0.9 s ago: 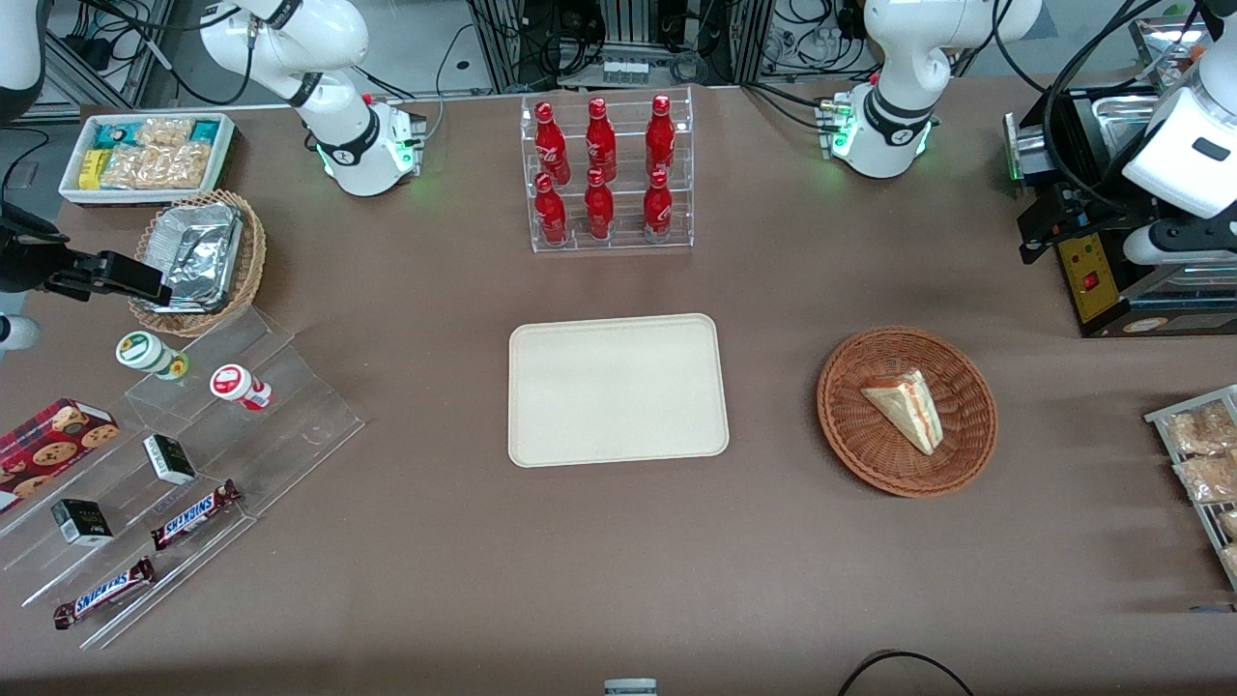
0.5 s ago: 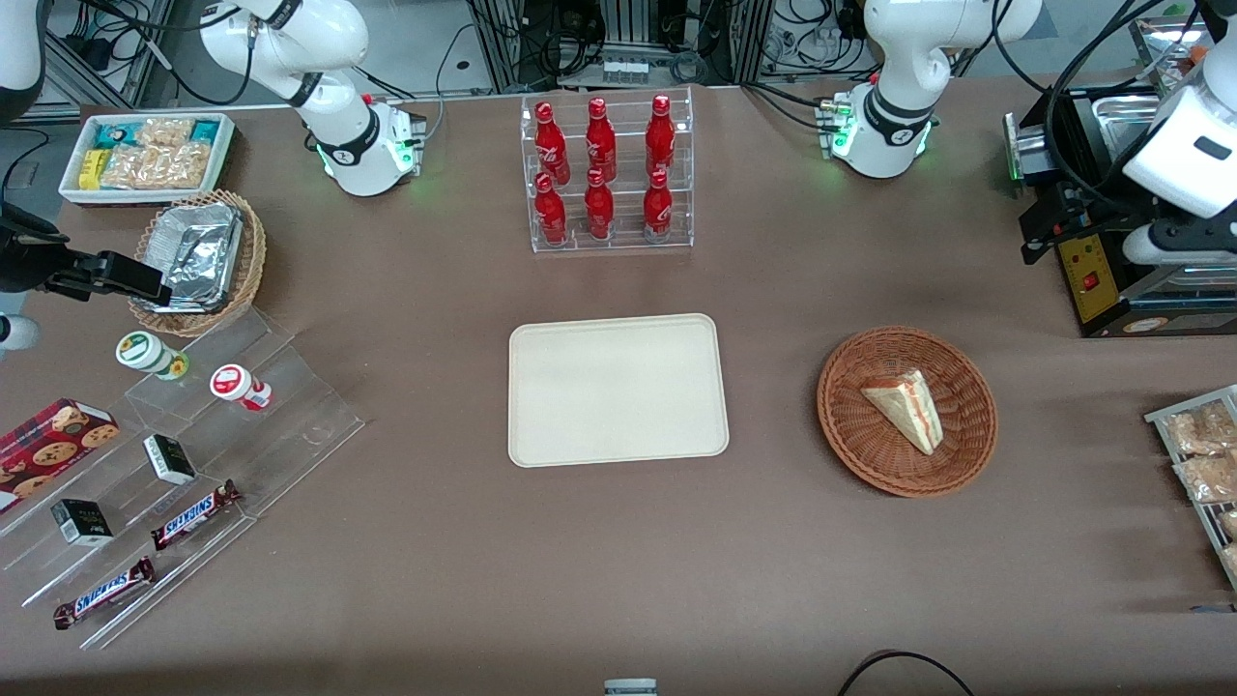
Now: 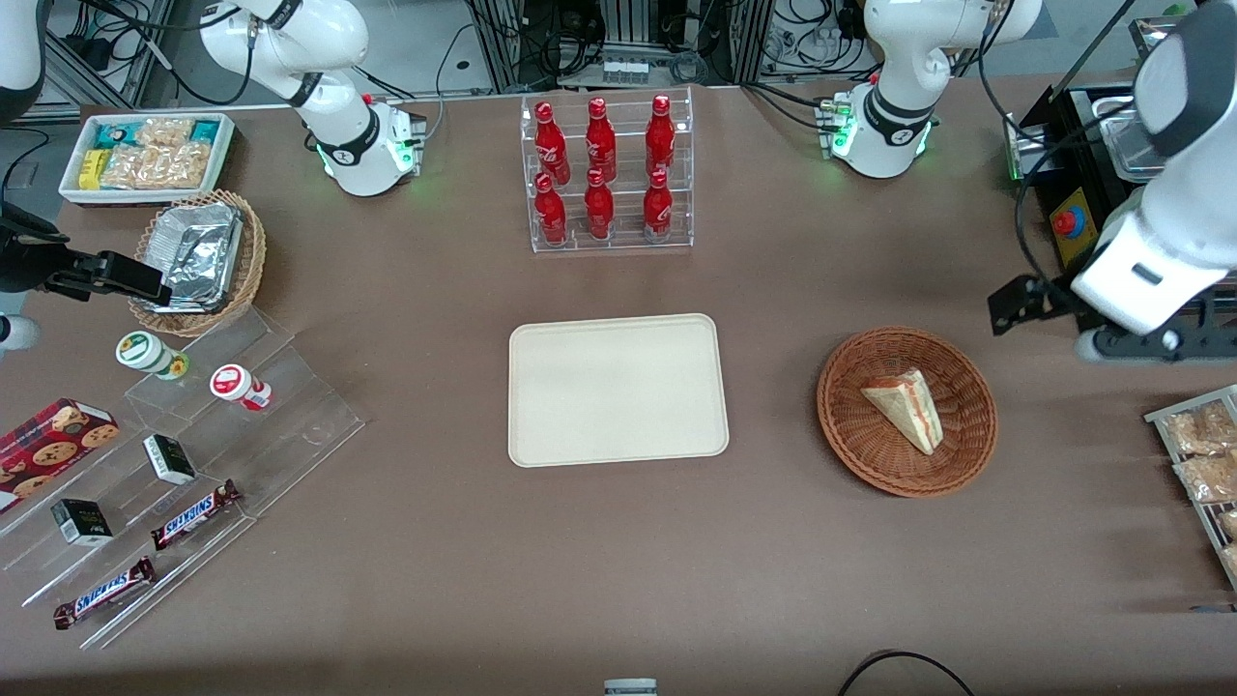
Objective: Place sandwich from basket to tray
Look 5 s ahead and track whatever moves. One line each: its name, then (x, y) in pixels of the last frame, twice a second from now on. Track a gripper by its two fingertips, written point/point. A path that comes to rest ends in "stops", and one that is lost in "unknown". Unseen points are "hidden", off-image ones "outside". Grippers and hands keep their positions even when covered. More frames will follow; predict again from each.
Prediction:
triangular sandwich: (904, 410) (904, 410) (904, 410) (904, 410) (907, 410) (915, 411) (898, 408) (807, 401) (709, 395) (653, 391) (627, 387)
gripper: (997, 329)/(1077, 329) (951, 396)/(1013, 380) (918, 396)/(964, 371) (903, 393)/(947, 369) (891, 402)/(932, 377) (899, 398)/(915, 388) (915, 385)/(924, 380) (794, 371)/(805, 369) (706, 369)/(716, 369) (643, 365)/(652, 365) (621, 362)/(630, 362)

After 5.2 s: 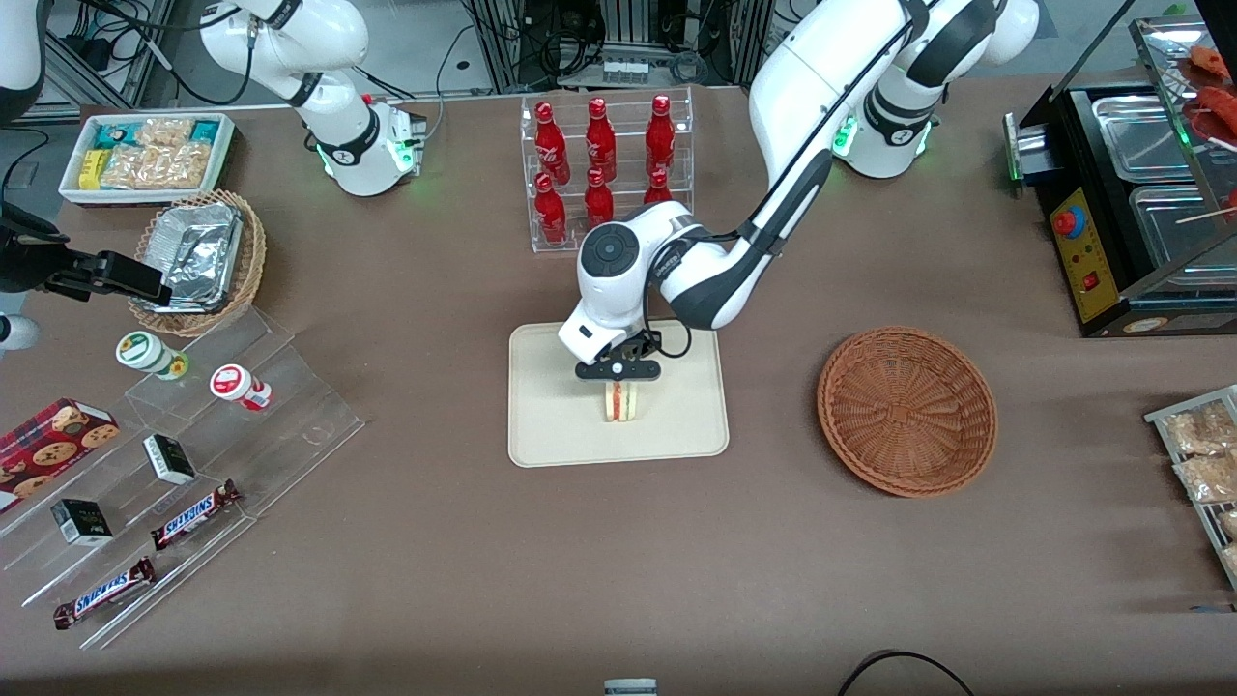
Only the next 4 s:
gripper: (618, 361)/(627, 361) (611, 367)/(626, 367) (587, 373)/(639, 369) (678, 372)/(740, 353) (812, 357)/(882, 338) (924, 319)/(999, 310) (992, 310)/(1069, 303) (1001, 315)/(1079, 309) (1011, 325)/(1090, 318)

